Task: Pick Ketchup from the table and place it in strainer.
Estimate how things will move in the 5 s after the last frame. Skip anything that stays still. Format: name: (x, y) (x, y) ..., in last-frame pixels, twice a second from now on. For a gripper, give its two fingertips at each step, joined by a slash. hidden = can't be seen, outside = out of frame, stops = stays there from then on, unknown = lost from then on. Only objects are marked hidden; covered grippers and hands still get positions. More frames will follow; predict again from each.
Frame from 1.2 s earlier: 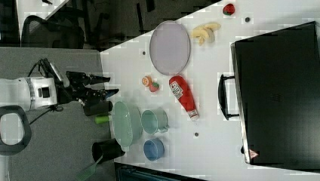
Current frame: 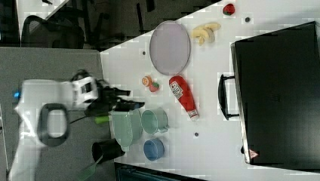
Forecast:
red ketchup bottle: (183, 95) (183, 95) (183, 95) (182, 94) (179, 94) (176, 96) (172, 97) (155, 102) (131, 109) (108, 116) (114, 118)
robot gripper: (130, 93)/(145, 104) (155, 92)/(161, 96) (171, 93)/(174, 94) (180, 94)/(185, 96) (181, 96)/(186, 98) (178, 98)/(182, 100) (175, 99)/(179, 101) (159, 105)/(162, 107) (135, 113)/(138, 114) (112, 120)/(114, 122) (116, 124)/(118, 125)

